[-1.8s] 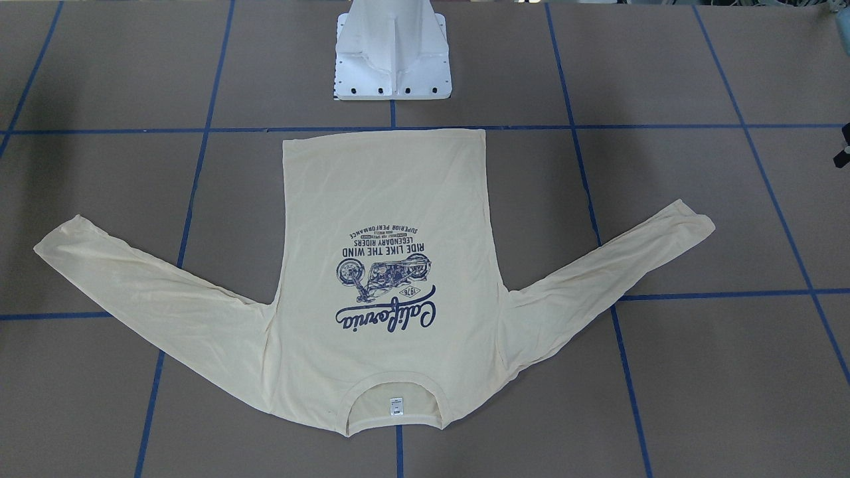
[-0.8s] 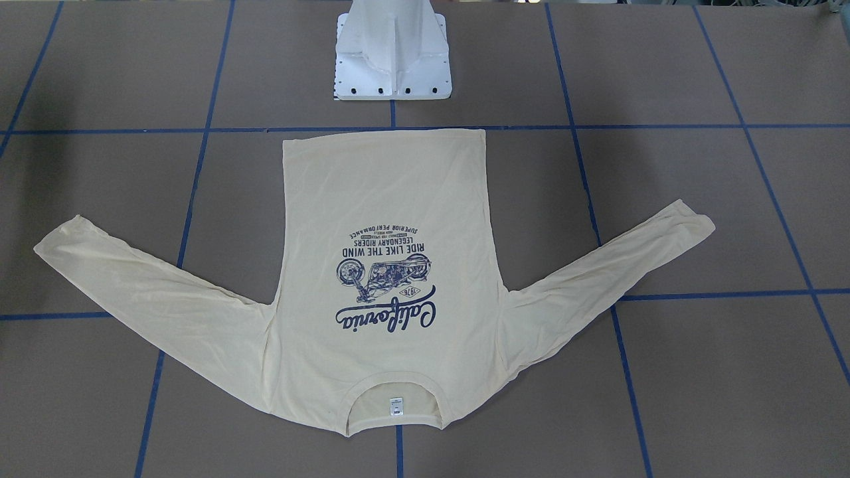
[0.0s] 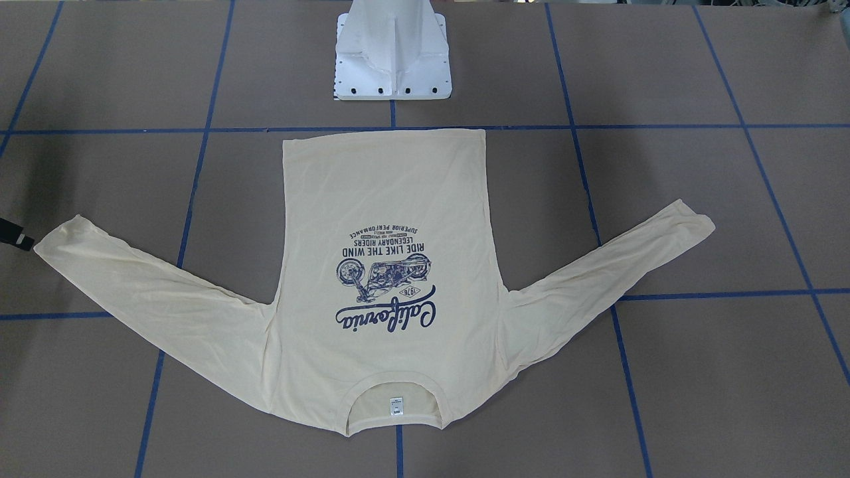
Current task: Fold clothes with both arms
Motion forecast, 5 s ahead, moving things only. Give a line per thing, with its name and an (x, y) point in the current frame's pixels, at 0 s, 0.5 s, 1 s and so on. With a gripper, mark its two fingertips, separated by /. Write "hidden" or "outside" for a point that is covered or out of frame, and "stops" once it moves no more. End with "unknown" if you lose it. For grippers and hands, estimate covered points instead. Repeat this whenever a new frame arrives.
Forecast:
cream long-sleeve printed shirt: (384, 289) (384, 289) (384, 289) (384, 289) (384, 289) (384, 289) (386, 289) (388, 289) (398, 288) (407, 287) (413, 287)
robot's right gripper: (31, 246)/outside (53, 246)/(18, 239) (52, 247)/(22, 241) (53, 248)/(23, 242) (54, 248)/(27, 243) (49, 248)/(35, 245) (49, 248)/(49, 247) (95, 261)/(95, 261) (239, 294)/(239, 294) (393, 286)/(393, 286) (491, 239)/(490, 239)

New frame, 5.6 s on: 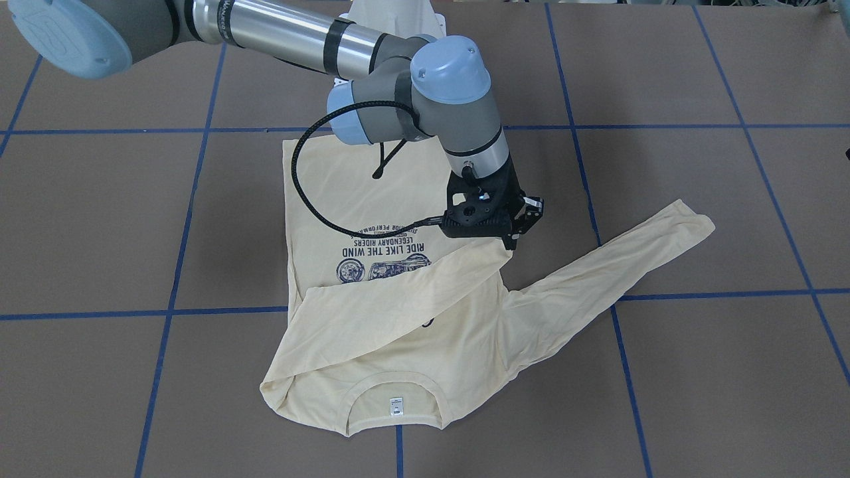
robot's left gripper: outside outside outside/(849, 159) outside/(815, 163) (795, 202)/(747, 186) (754, 227)/(712, 211) (733, 234)/(695, 219) (723, 238)/(697, 227) (720, 238)/(699, 230) (709, 233)/(709, 233) (699, 221)/(699, 221)
robot's right gripper: (511, 245)/(511, 245) (525, 260)/(522, 260) (550, 264)/(521, 264) (530, 252)/(488, 251) (417, 246)/(381, 242) (372, 248)/(338, 243) (358, 243)/(323, 238) (354, 241)/(319, 236) (355, 240)/(320, 236) (357, 240)/(322, 236) (316, 233)/(282, 229)

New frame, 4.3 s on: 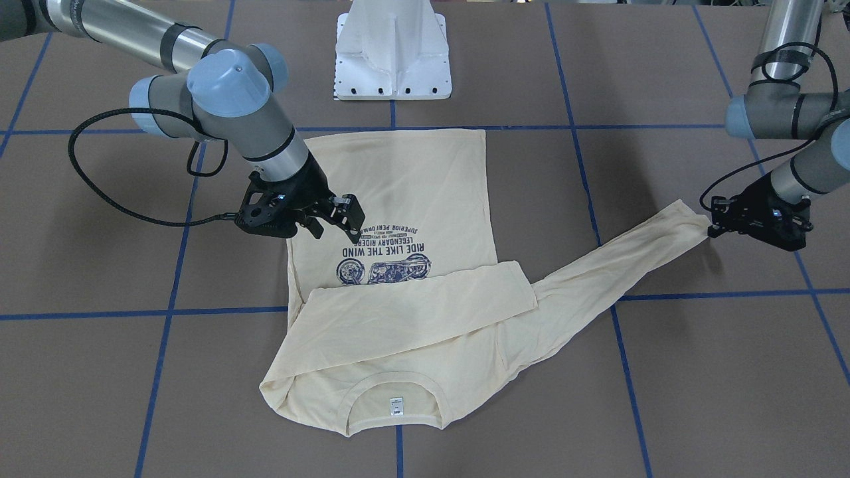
cream long-sleeve printed shirt: (414, 287) (413, 287) (409, 286) (405, 286) (401, 286) stops
robot's left gripper: (713, 235)/(706, 233) (705, 226)/(705, 226) (672, 242)/(672, 242) (528, 251)/(528, 251) (419, 253)/(419, 253) (366, 268)/(366, 268) (330, 265)/(330, 265) (312, 269)/(312, 269) (302, 264)/(296, 264) (330, 252)/(287, 247) (414, 225)/(370, 213)
robot's right gripper: (357, 240)/(322, 236) (341, 238)/(307, 234) (263, 235)/(228, 233) (181, 248)/(145, 245) (152, 251)/(114, 247) (150, 252)/(112, 248) (150, 252)/(111, 248) (143, 252)/(105, 247) (143, 249)/(104, 245) (153, 245)/(113, 240) (231, 219)/(196, 210)

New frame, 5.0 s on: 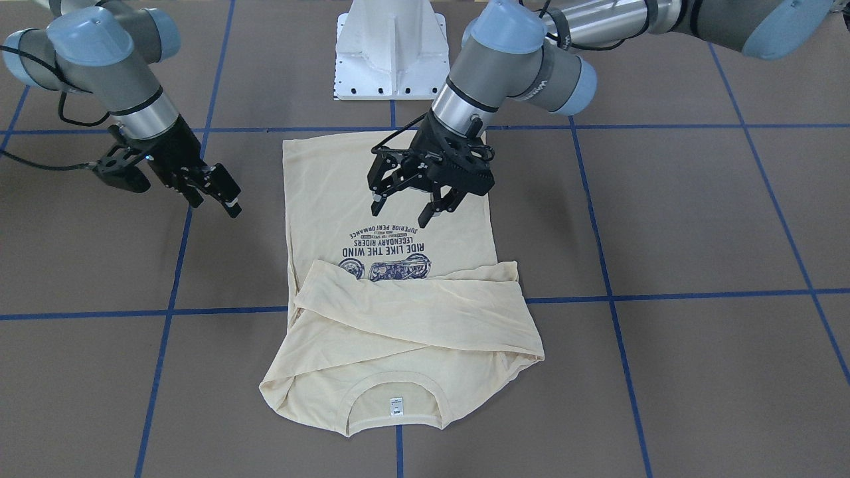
robot's left gripper: (417, 225)/(374, 214) (469, 225)/(427, 212) (473, 224)/(429, 210) (473, 223)/(428, 208) (473, 223)/(428, 209) (473, 224)/(428, 209) (478, 223)/(434, 211) (496, 185)/(456, 180) (500, 145)/(465, 145) (493, 132)/(462, 136) (487, 135)/(468, 138)
robot's right gripper: (235, 216)/(199, 207) (280, 179)/(251, 169) (298, 160)/(273, 149) (302, 152)/(277, 142) (302, 150)/(280, 140) (294, 143)/(293, 143) (291, 132)/(290, 132) (291, 122)/(290, 122) stops

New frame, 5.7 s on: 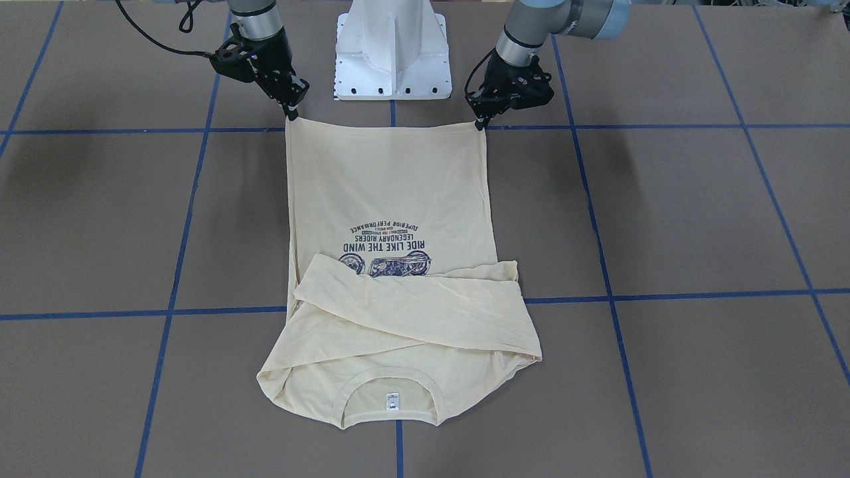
cream long-sleeve printed shirt: (394, 278) (392, 257) (391, 260) (391, 279) (392, 294) (394, 302) (395, 308) stops
robot's left gripper: (479, 130)/(478, 130) (474, 104)/(473, 104) (482, 96)/(481, 96) (513, 172)/(512, 173) (520, 218)/(519, 218) (525, 268)/(524, 268) (529, 314)/(528, 314) (534, 336)/(533, 336) (534, 344)/(533, 345) (534, 348)/(531, 349) (552, 332)/(521, 343)
robot's right gripper: (294, 119)/(293, 119) (297, 93)/(296, 92) (294, 93)/(293, 93) (278, 157)/(278, 156) (245, 225)/(245, 224) (254, 299)/(253, 299) (267, 346)/(267, 346) (272, 354)/(272, 354) (277, 355)/(276, 354) (292, 362)/(278, 353) (309, 360)/(278, 339)

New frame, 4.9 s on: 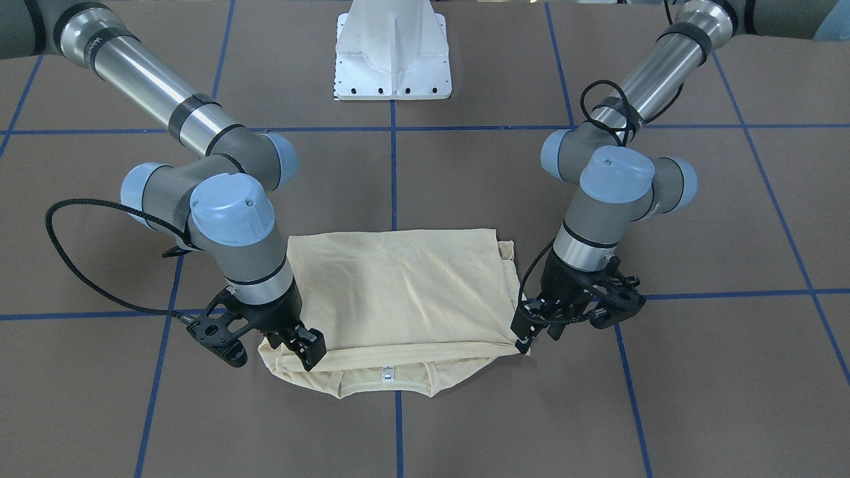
cream long-sleeve printed shirt: (396, 309) (396, 309) (396, 309) (396, 309) (396, 309) (396, 309) (396, 309) (396, 309) (386, 284) (374, 249) (361, 215)
robot's left gripper: (547, 340)/(524, 349) (556, 298)/(517, 305) (554, 271)/(515, 272) (559, 260)/(520, 258) (563, 262)/(524, 260) (570, 264)/(531, 263) (572, 265)/(534, 265) (574, 266)/(535, 266) (574, 269)/(535, 269) (560, 249)/(520, 244) (547, 227)/(506, 224)
robot's right gripper: (309, 365)/(279, 346) (279, 312)/(247, 294) (280, 267)/(250, 246) (285, 249)/(267, 225) (300, 237)/(282, 217) (303, 239)/(289, 223) (303, 246)/(287, 229) (305, 251)/(291, 236) (300, 242)/(299, 241) (312, 181)/(311, 181) (331, 94)/(327, 92)

